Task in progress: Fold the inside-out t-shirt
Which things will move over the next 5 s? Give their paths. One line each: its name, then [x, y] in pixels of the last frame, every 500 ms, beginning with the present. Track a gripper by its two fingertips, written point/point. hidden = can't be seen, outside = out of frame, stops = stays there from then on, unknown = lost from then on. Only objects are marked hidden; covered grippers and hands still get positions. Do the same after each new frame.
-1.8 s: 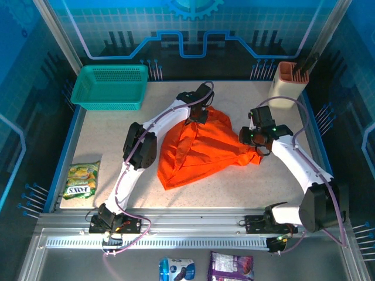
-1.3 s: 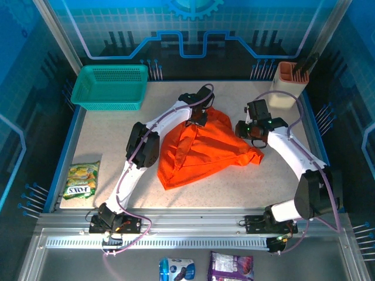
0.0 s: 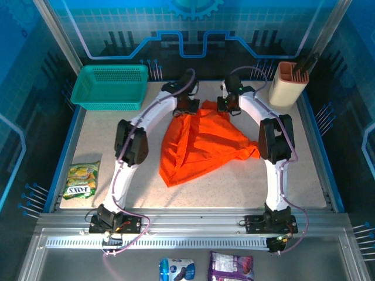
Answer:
orange t-shirt: [202, 142] [202, 140] [202, 138] [202, 137] [202, 137] [204, 136] [207, 135] [210, 134] [211, 123] [212, 110] [211, 111]
robot's left gripper: [191, 111]/[191, 111] [144, 68]/[144, 68] [138, 131]/[139, 128] [158, 142]/[165, 139] [188, 134]/[193, 136] [182, 133]/[190, 137] [182, 131]/[188, 135] [179, 123]/[184, 125] [192, 126]/[200, 129] [192, 116]/[192, 116] [153, 99]/[153, 99]
robot's right gripper: [221, 109]/[221, 109] [253, 52]/[253, 52] [251, 117]/[253, 117] [235, 139]/[245, 138] [230, 147]/[242, 146] [231, 152]/[240, 151] [242, 147]/[242, 147] [250, 131]/[250, 131] [249, 131]/[249, 131] [252, 103]/[252, 103] [263, 104]/[263, 104]

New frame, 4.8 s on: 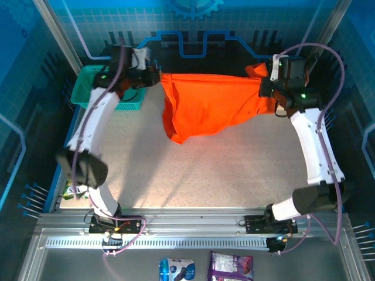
orange t-shirt: [212, 102] [210, 123] [209, 131] [209, 131] [210, 126] [211, 123] [210, 132] [210, 135] stops
robot's left gripper: [160, 77]/[160, 77] [151, 159]/[158, 156] [179, 150]/[187, 151] [176, 158]/[181, 159] [170, 140]/[170, 140] [142, 100]/[142, 99] [152, 147]/[152, 147] [156, 141]/[160, 138] [158, 155]/[163, 151] [163, 155]/[167, 152] [164, 155]/[169, 152]
robot's right gripper: [267, 83]/[267, 83] [249, 151]/[249, 151] [247, 149]/[247, 149] [248, 149]/[248, 149] [253, 137]/[253, 137] [266, 108]/[266, 108] [251, 150]/[251, 150] [252, 147]/[252, 147] stops

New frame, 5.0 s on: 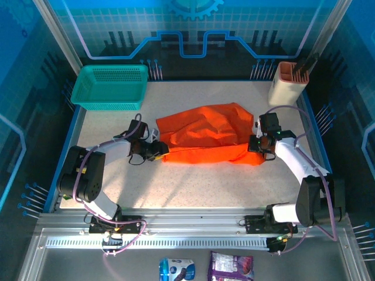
orange t-shirt: [210, 135] [210, 135] [210, 135] [210, 135] [208, 134] [207, 135] [207, 135] [195, 109] [198, 127] [199, 133] [199, 133]
robot's left gripper: [164, 155]/[169, 152] [163, 153]/[168, 151] [164, 156]/[169, 154] [164, 155]/[165, 155] [147, 140]/[148, 140] [148, 142]/[149, 142] [149, 143]/[149, 143] [132, 90]/[132, 90] [142, 138]/[143, 138] [146, 154]/[146, 154] [146, 154]/[146, 154]
robot's right gripper: [253, 146]/[253, 146] [254, 146]/[254, 146] [254, 146]/[254, 146] [254, 146]/[254, 146] [251, 145]/[258, 146] [238, 147]/[243, 148] [236, 134]/[236, 134] [266, 71]/[266, 71] [259, 134]/[261, 134] [239, 150]/[242, 150] [229, 163]/[232, 163]

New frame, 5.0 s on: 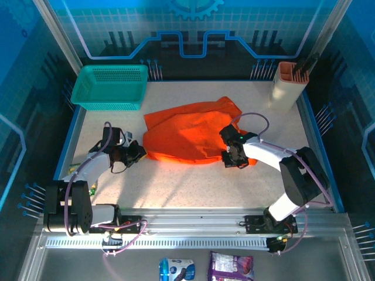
orange t-shirt: [199, 133] [199, 133] [197, 139] [197, 137] [197, 135] [196, 133] [196, 133] [196, 133] [196, 134] [196, 130] [196, 118]
robot's left gripper: [146, 154]/[146, 154] [145, 148]/[145, 148] [141, 152]/[141, 152] [140, 152]/[140, 152] [137, 152]/[137, 152] [136, 148]/[136, 148] [136, 148]/[136, 148] [136, 148]/[136, 148] [136, 148]/[136, 148] [136, 147]/[137, 147] [128, 114]/[128, 114]
robot's right gripper: [229, 164]/[232, 163] [230, 163]/[230, 163] [220, 173]/[226, 173] [243, 165]/[249, 167] [244, 152]/[250, 156] [244, 145]/[252, 148] [233, 169]/[242, 172] [242, 170]/[248, 173] [241, 178]/[246, 180] [245, 174]/[245, 174] [269, 110]/[269, 110]

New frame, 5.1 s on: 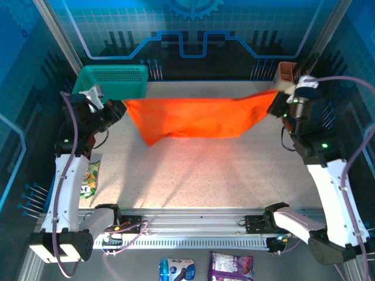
orange t-shirt: [196, 116] [196, 103] [227, 105] [209, 102] [210, 115] [213, 130] [215, 146] [217, 155] stops
robot's left gripper: [125, 104]/[125, 104] [97, 51]/[97, 51] [122, 80]/[122, 80] [104, 65]/[105, 65] [98, 74]/[98, 74] [99, 70]/[99, 69] [146, 90]/[149, 88] [159, 91]/[168, 88] [170, 143]/[178, 140] [159, 143]/[167, 140] [159, 143]/[167, 140]
robot's right gripper: [280, 95]/[280, 95] [306, 66]/[306, 66] [352, 64]/[352, 64] [318, 67]/[318, 67] [353, 79]/[353, 79] outside [275, 68]/[278, 69] [255, 87]/[266, 90] [240, 116]/[254, 123] [225, 105]/[236, 112] [220, 102]/[231, 109]

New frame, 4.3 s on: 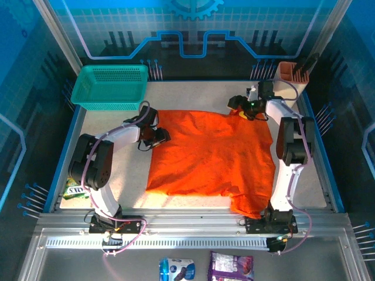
orange t-shirt: [217, 155] [217, 155] [217, 155] [217, 155] [216, 153] [216, 146] [216, 140] stops
robot's left gripper: [160, 143]/[168, 140] [159, 143]/[167, 140] [159, 140]/[166, 137] [163, 145]/[171, 142] [162, 152]/[170, 148] [156, 146]/[164, 142] [161, 129]/[168, 125] [169, 141]/[177, 138] [166, 155]/[173, 151] [157, 151]/[163, 148] [163, 172]/[164, 172]
robot's right gripper: [228, 107]/[239, 114] [224, 103]/[235, 110] [219, 98]/[227, 106] [225, 94]/[236, 102] [221, 106]/[231, 114] [217, 90]/[224, 99] [219, 92]/[228, 101] [228, 112]/[239, 119] [241, 139]/[251, 149] [245, 140]/[257, 149] [250, 158]/[264, 169]

